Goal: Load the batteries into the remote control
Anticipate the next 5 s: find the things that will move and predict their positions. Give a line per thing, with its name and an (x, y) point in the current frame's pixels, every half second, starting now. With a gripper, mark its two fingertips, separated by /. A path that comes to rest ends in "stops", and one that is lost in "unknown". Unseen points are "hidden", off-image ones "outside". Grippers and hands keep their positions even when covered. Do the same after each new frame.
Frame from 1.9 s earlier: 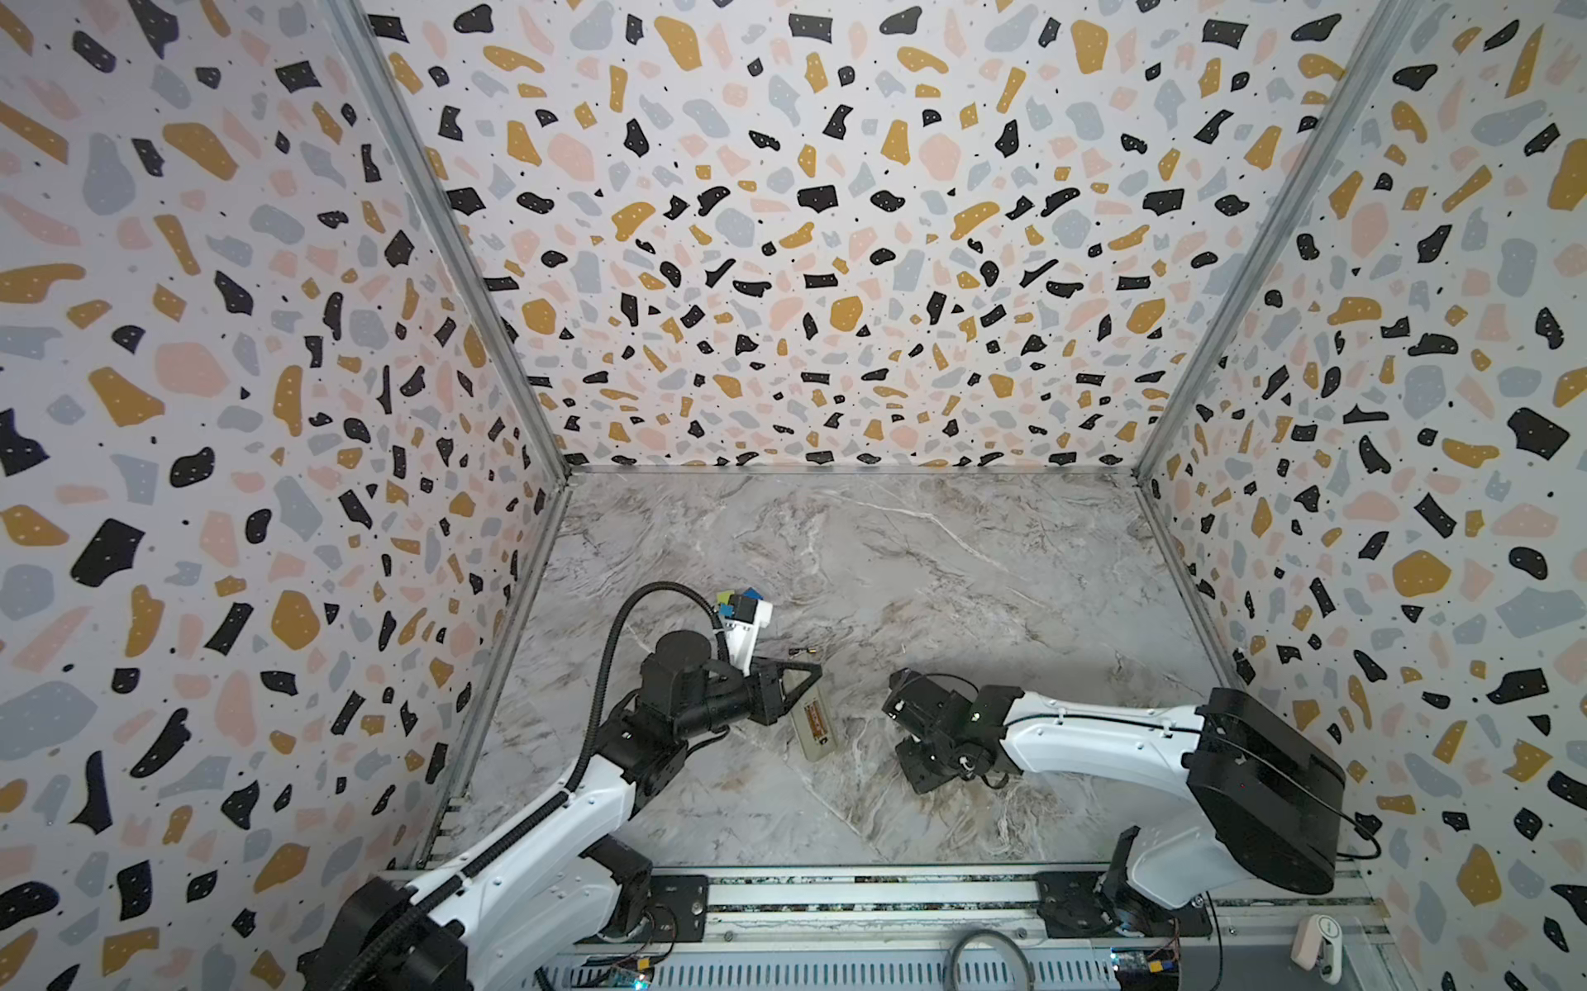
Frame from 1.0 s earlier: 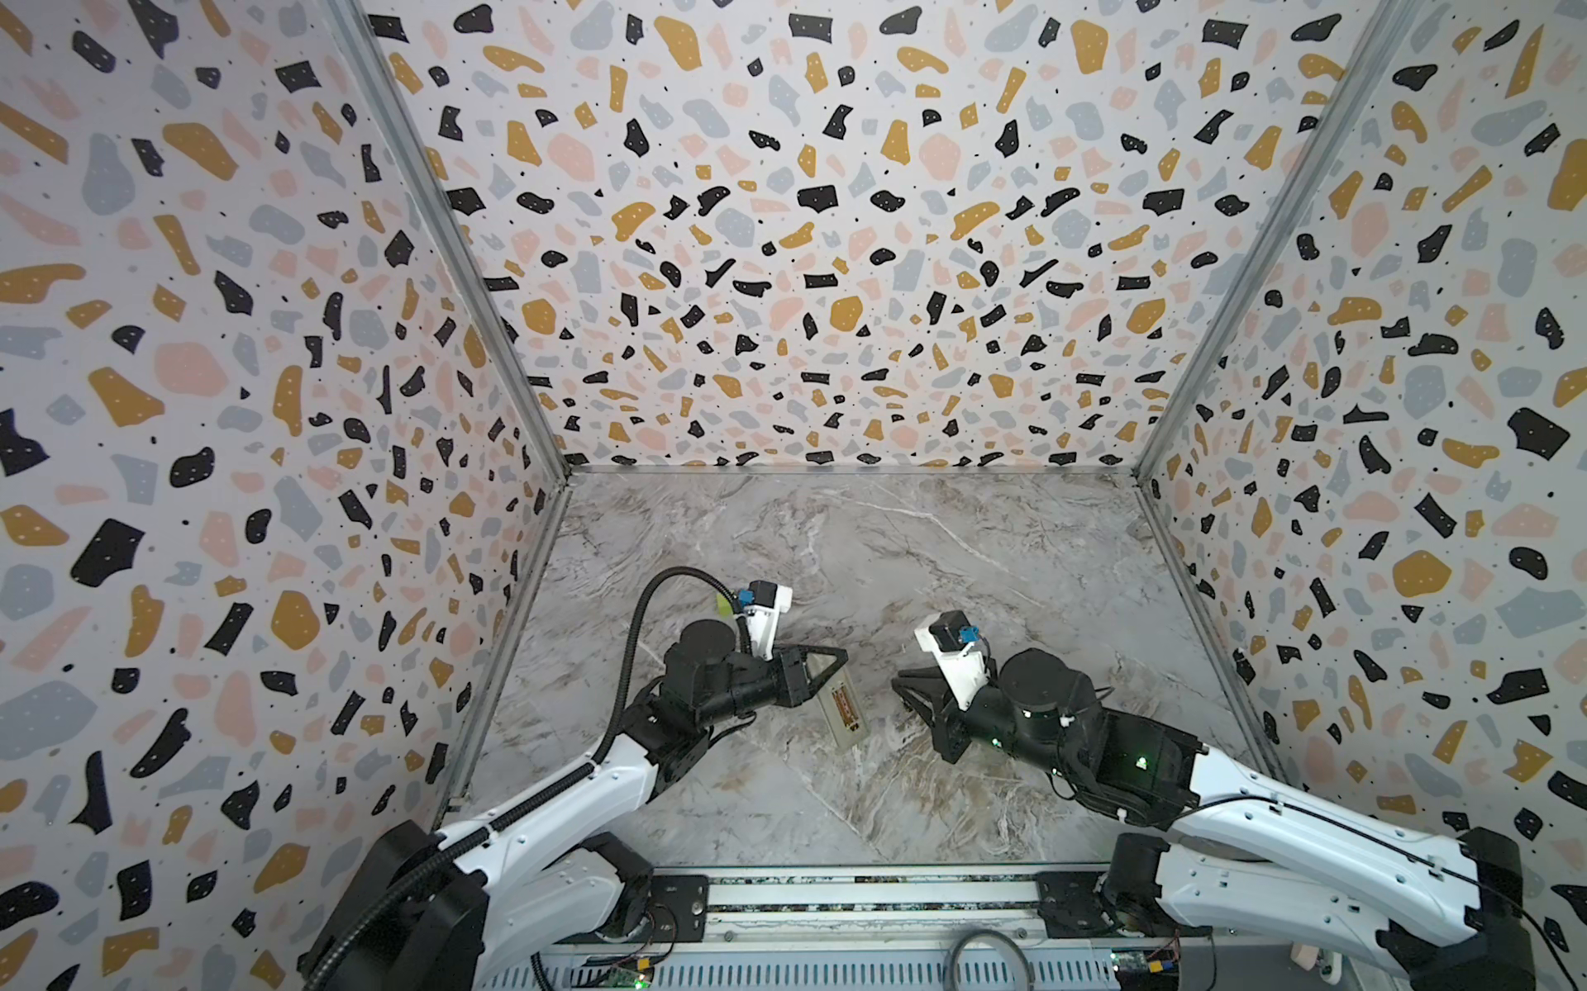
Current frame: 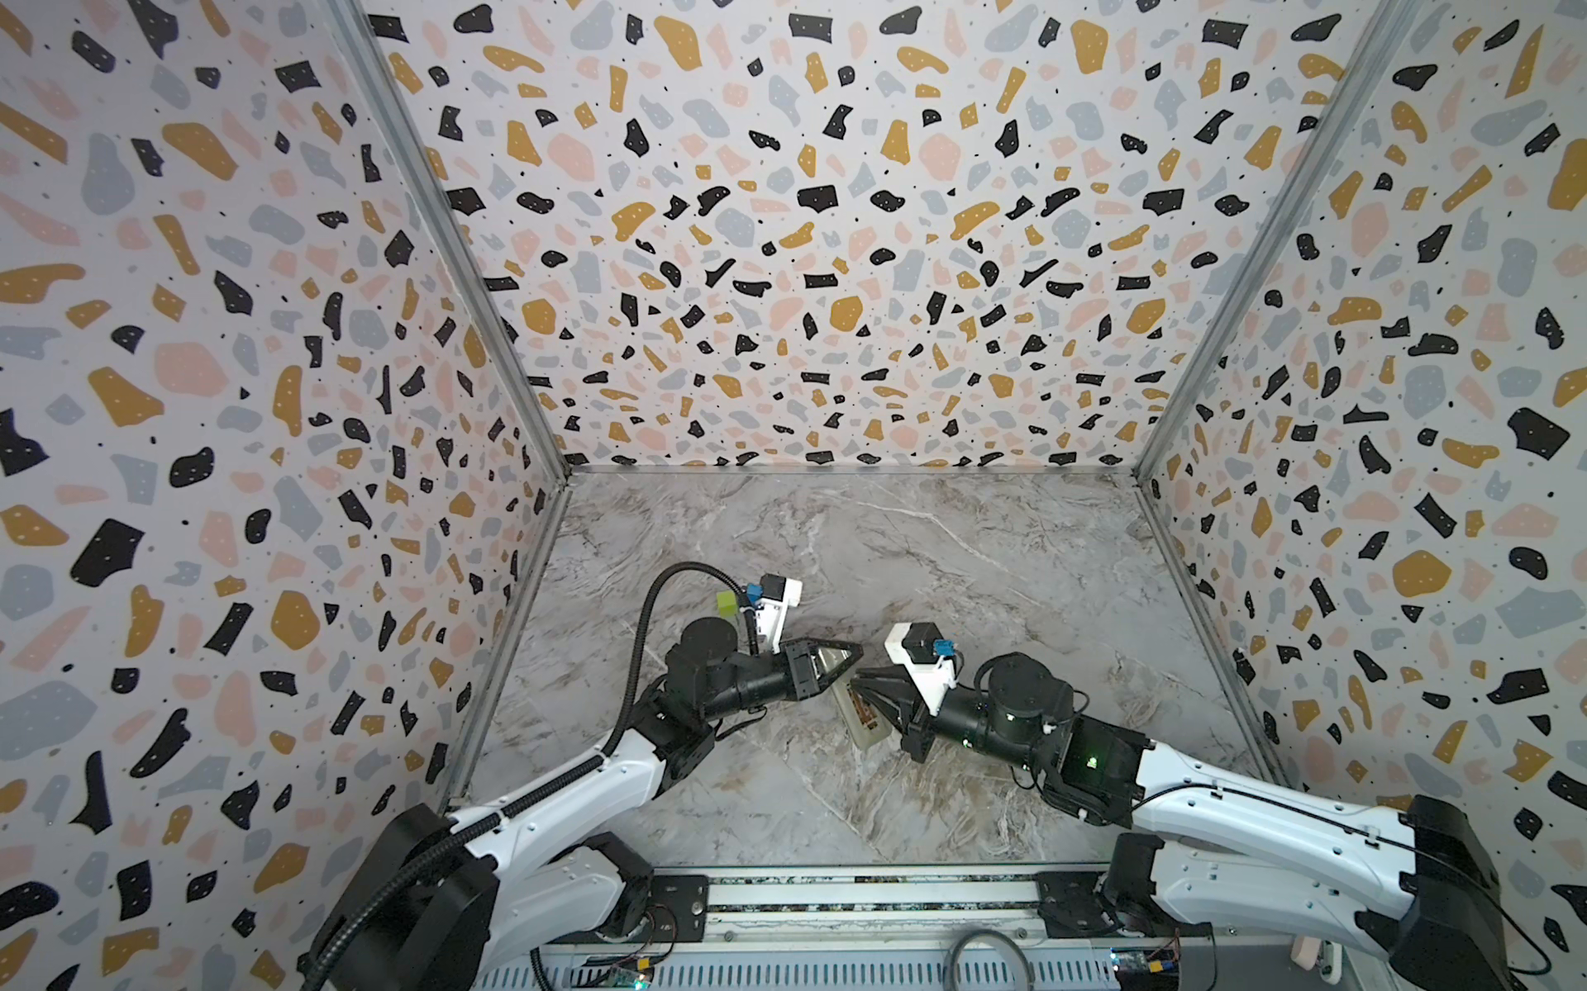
white remote control: (858, 699) (858, 699) (858, 699) (857, 699) (856, 701) (856, 703) (853, 711) (849, 724) (845, 736) stops
black and gold battery: (856, 686) (858, 694) (858, 696) (858, 699) (858, 703) (858, 708) (858, 717) (856, 731) (852, 744) stops
robot's left gripper: (855, 652)/(861, 652) (857, 653)/(862, 652) (857, 652)/(862, 651) (855, 652)/(861, 651) (853, 655)/(859, 655) (854, 657)/(860, 656) (856, 661)/(862, 660) (852, 682)/(859, 682) (850, 701)/(857, 702) stops
robot's right gripper: (852, 683)/(855, 677) (855, 690)/(859, 683) (859, 689)/(863, 682) (858, 689)/(862, 683) (855, 691)/(863, 681) (855, 698)/(869, 678) (855, 711)/(877, 676) (864, 725)/(880, 687) (859, 746)/(865, 710) (852, 749)/(854, 723) (850, 750)/(851, 729)

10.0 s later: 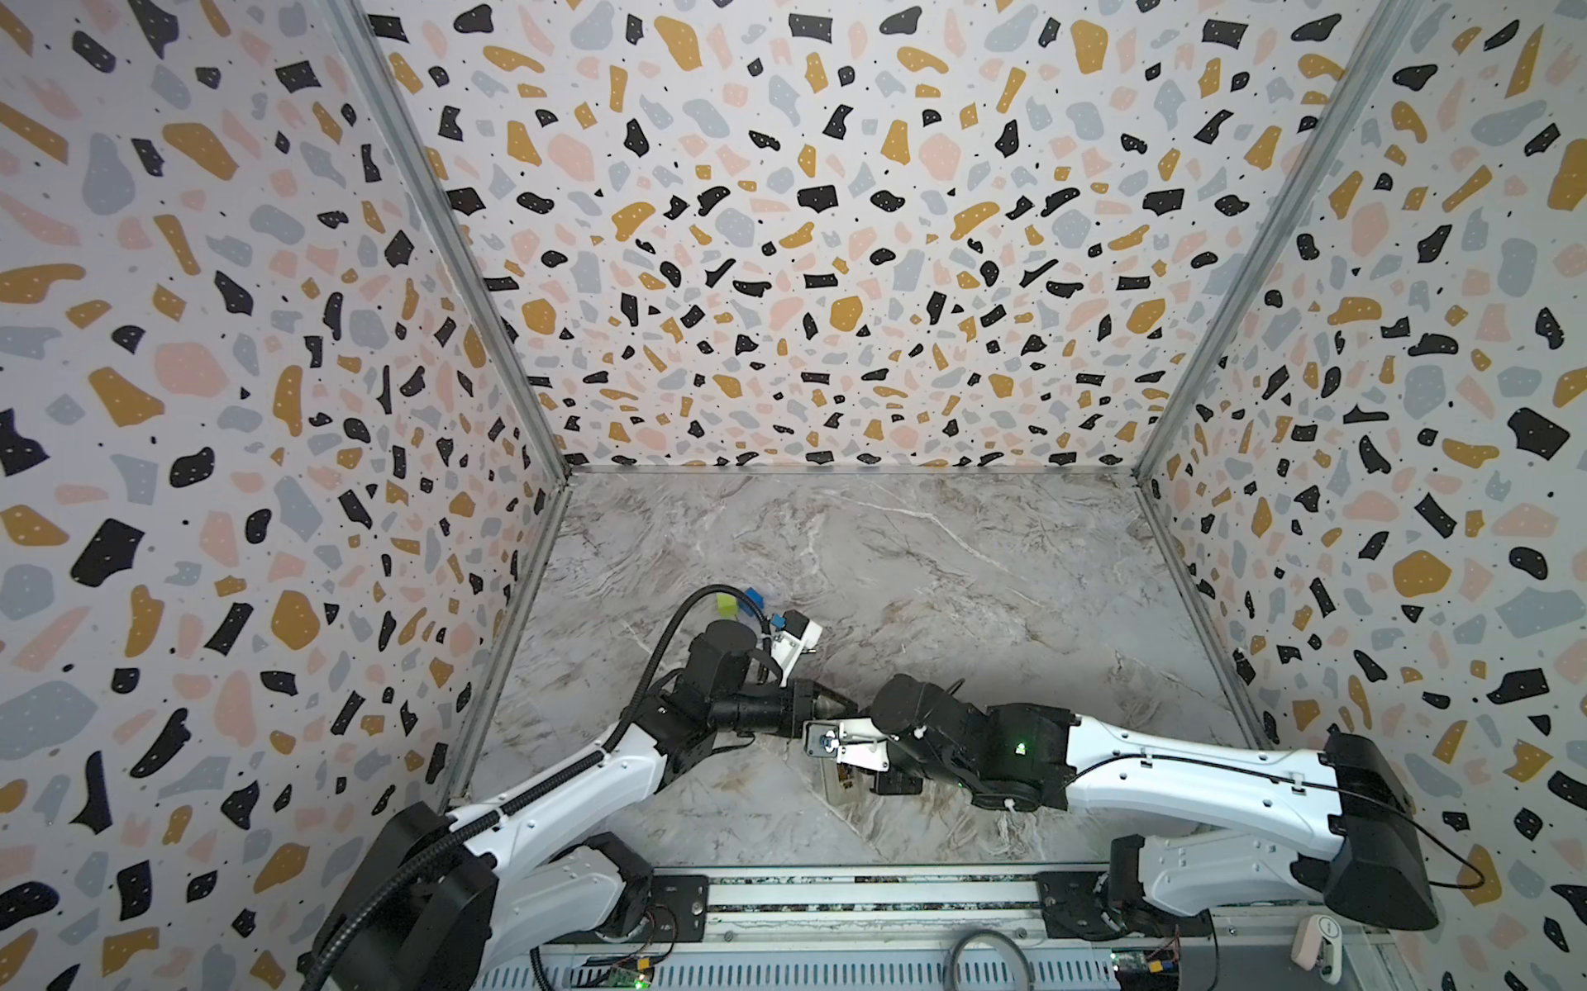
white remote control: (838, 751) (838, 753) (836, 755) (833, 760) (831, 765) (831, 766) (817, 742) (791, 714) (739, 693) stops
black and gold battery: (843, 766) hidden hidden hidden hidden hidden hidden (799, 722) (749, 698) stops
robot's left gripper: (848, 710)/(855, 711) (848, 710)/(855, 711) (845, 712)/(853, 713) (840, 717)/(848, 717) (838, 722)/(846, 722) (836, 722)/(844, 722) (840, 710)/(847, 710) (783, 669)/(791, 666) (726, 656)/(734, 651) stops
robot's right gripper: (846, 745)/(847, 725) (848, 752)/(849, 736) (846, 754)/(847, 742) (842, 760)/(842, 749) (839, 765)/(839, 757) (838, 760)/(838, 756) (851, 752)/(853, 741) (871, 678)/(899, 634) (809, 666)/(829, 626) (797, 658)/(813, 625) (797, 660)/(805, 642)

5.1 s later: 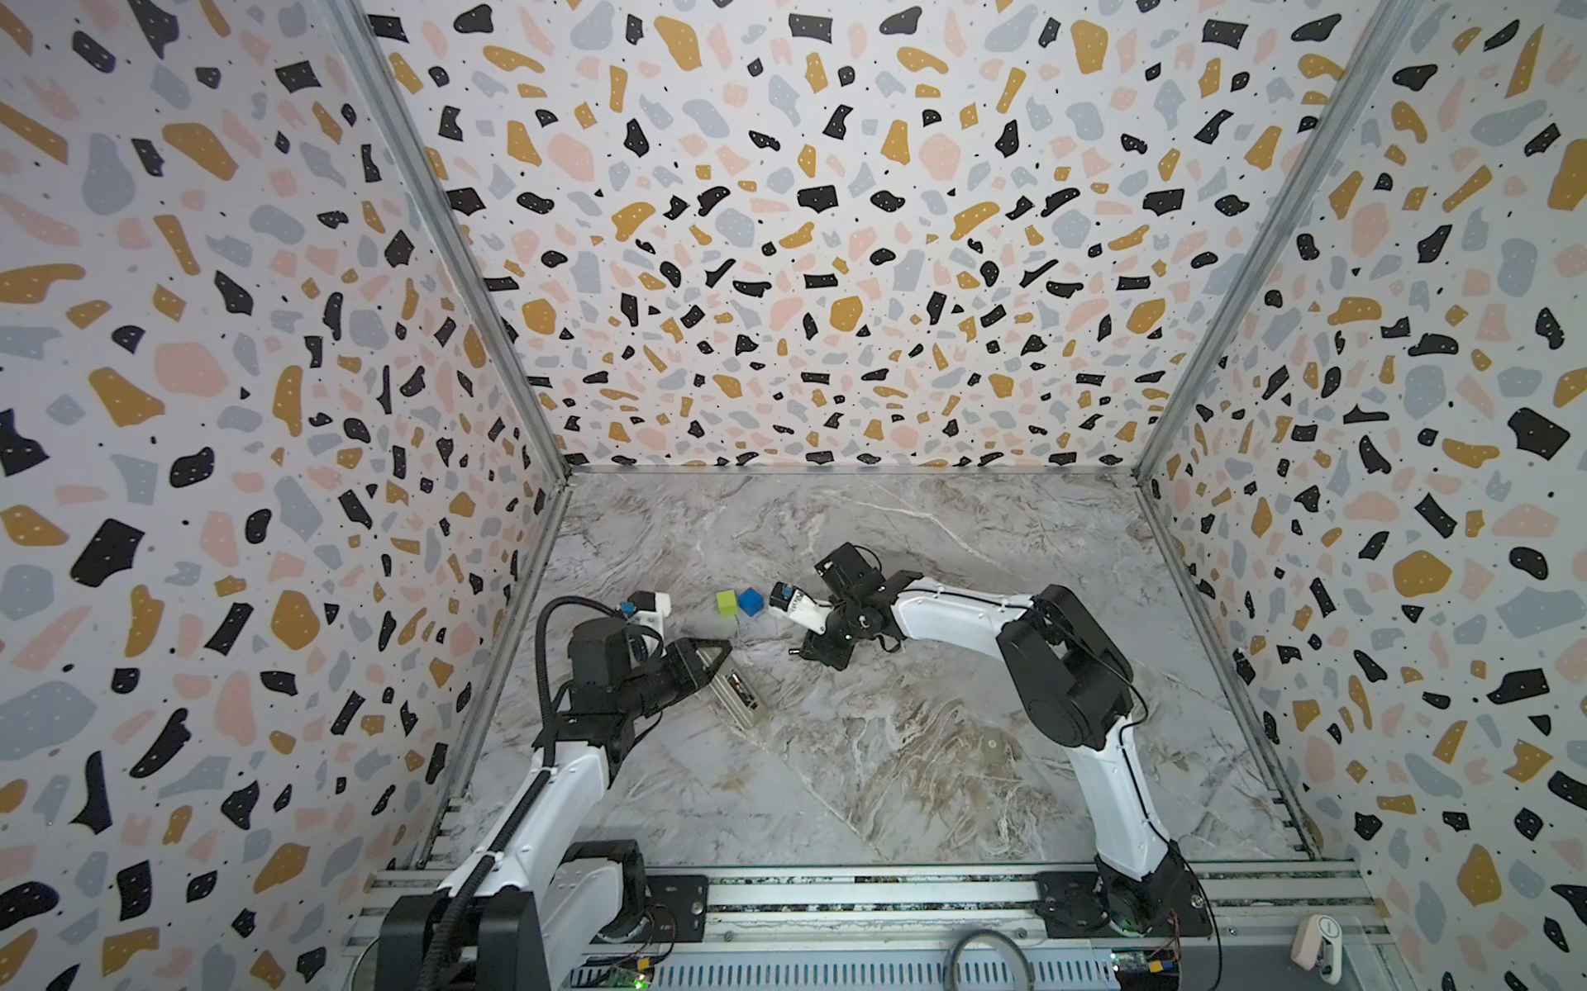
white remote control: (731, 689) (740, 689) (761, 690) (771, 691) (771, 691) (773, 692) (779, 695) (787, 699) stops
black and gold battery: (741, 694) (750, 694) (771, 695) (781, 696) (781, 696) (783, 698) (789, 702) (795, 705) (796, 708) hidden hidden
black and gold battery: (801, 649) (816, 666) (838, 691) hidden hidden hidden hidden hidden hidden hidden hidden
robot's left gripper: (720, 652)/(728, 647) (719, 645)/(726, 641) (756, 645)/(763, 642) (754, 653)/(760, 649) (753, 654)/(759, 650) (753, 655)/(759, 651) (760, 660)/(766, 657) (770, 658)/(775, 656) stops
robot's right gripper: (799, 658)/(804, 646) (827, 672)/(830, 667) (871, 738)/(874, 733) (881, 751)/(886, 745) (882, 758)/(894, 745) (886, 759)/(890, 754) (849, 720)/(853, 715) (805, 710)/(810, 705) (804, 716)/(808, 710) stops

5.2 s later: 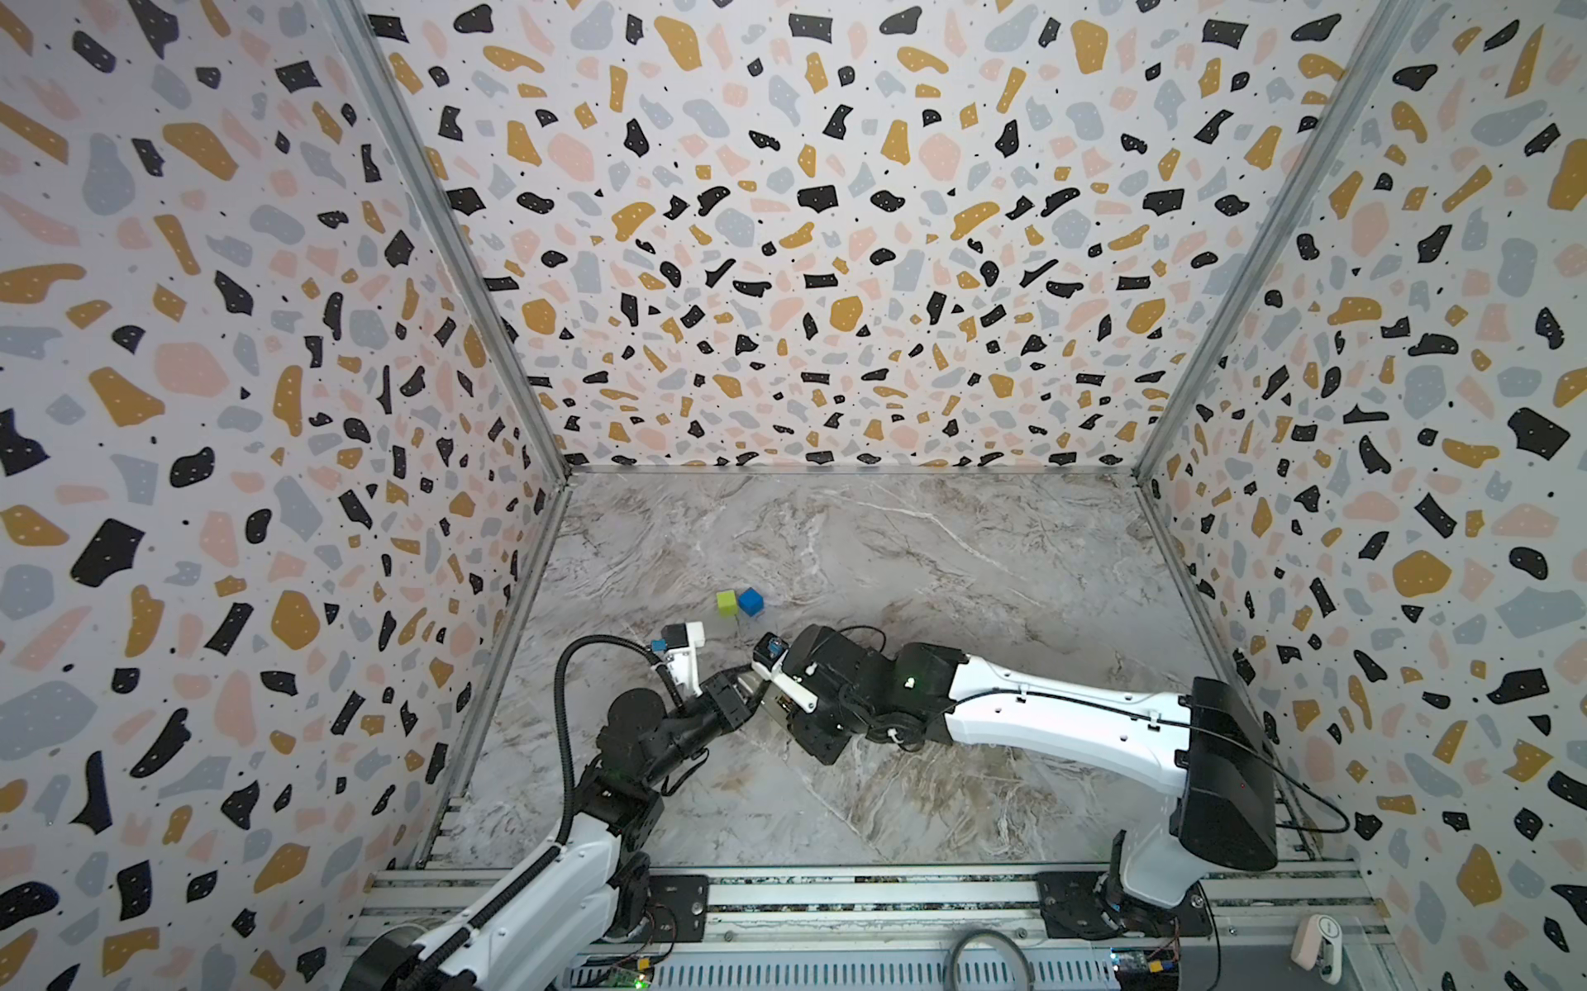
white remote control: (791, 709) (800, 724) (806, 741) (808, 753) stops
robot's left gripper: (771, 667)/(776, 664) (782, 676)/(786, 674) (797, 687)/(801, 685) (804, 708)/(809, 706) stops
robot's right gripper: (791, 726)/(805, 708) (777, 733)/(797, 697) (830, 801)/(833, 755) (823, 785)/(822, 751) (816, 798)/(813, 772) (816, 793)/(814, 774) (816, 784)/(815, 768) (816, 776)/(815, 764) (811, 767)/(810, 757) (807, 752)/(807, 748) (815, 747)/(816, 744)

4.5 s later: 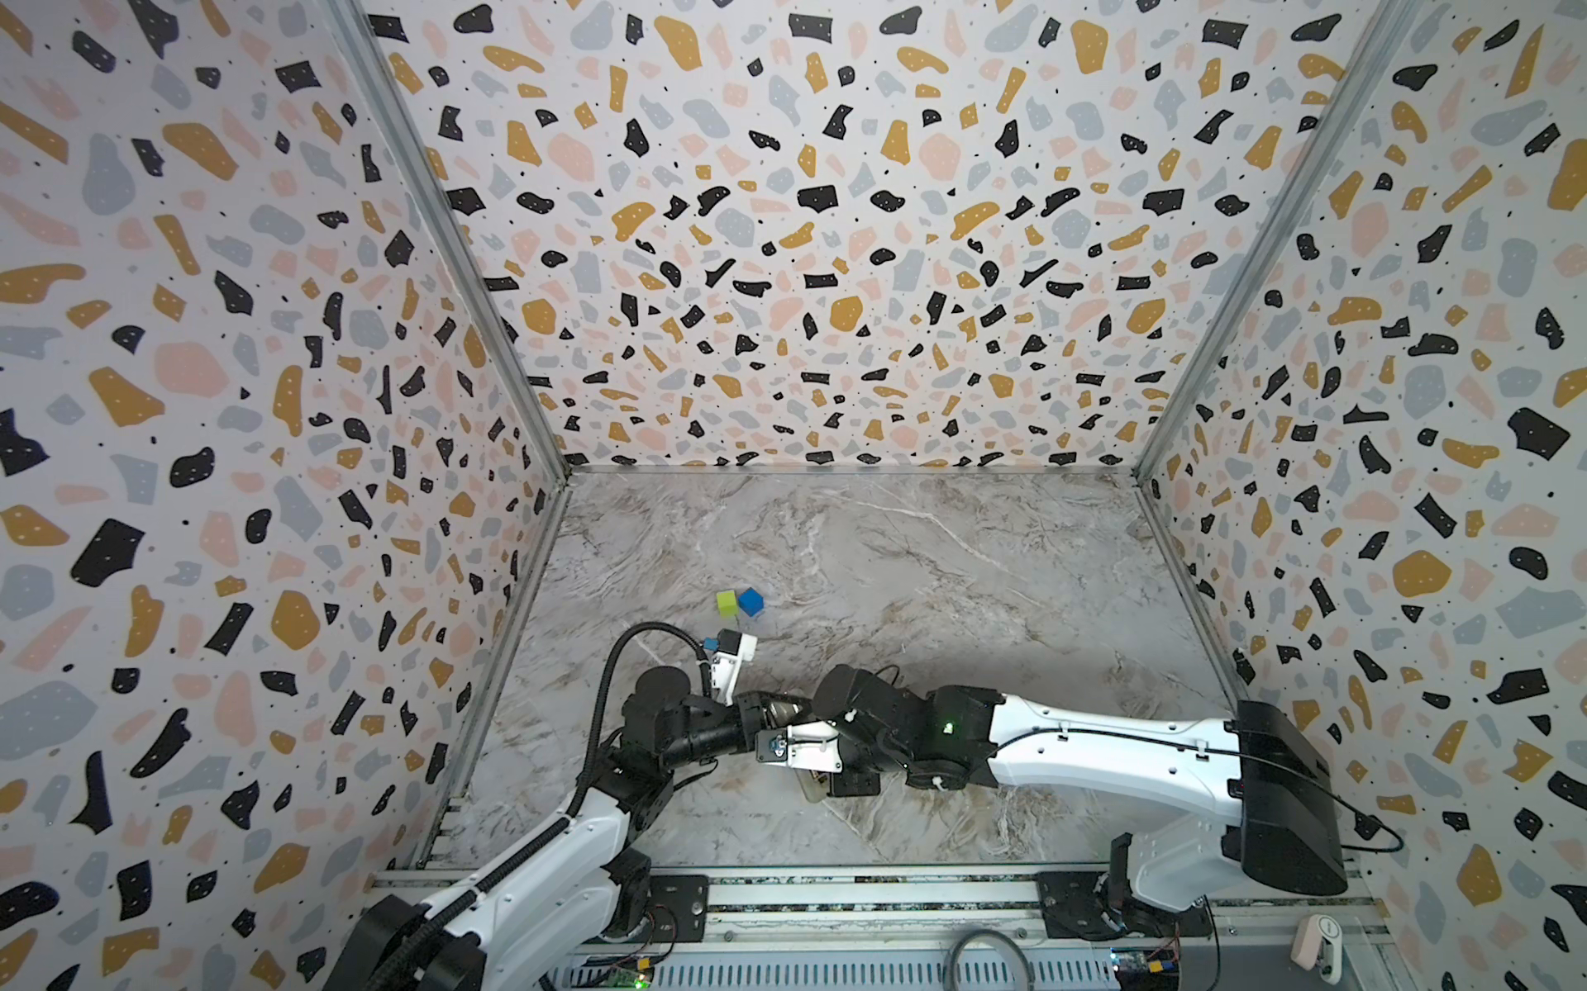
white remote control: (808, 761) (810, 762) (811, 763) (808, 766) (808, 765) (806, 763) (810, 757) (821, 742) (830, 738) stops
black and gold battery: hidden (816, 775) (816, 775) (813, 778) (813, 777) (811, 774) (815, 766) (826, 750) stops
black and gold battery: hidden (823, 773) (823, 773) (821, 775) hidden hidden (823, 764) (834, 747) stops
robot's left gripper: (807, 708)/(812, 707) (812, 715)/(817, 714) (812, 717)/(817, 715) (811, 720)/(816, 718) (806, 719)/(812, 717) (802, 717)/(808, 715) (807, 710)/(814, 709) (819, 697)/(825, 696) (834, 697)/(840, 698) stops
robot's right gripper: (807, 752)/(807, 748) (815, 747)/(816, 744) (819, 749)/(819, 747) (813, 753)/(813, 752) (810, 751)/(810, 749) (807, 746)/(807, 745) (847, 739)/(863, 701) (932, 690)/(973, 663) (955, 729)/(1009, 718) (959, 749)/(999, 743) (961, 750)/(999, 745)

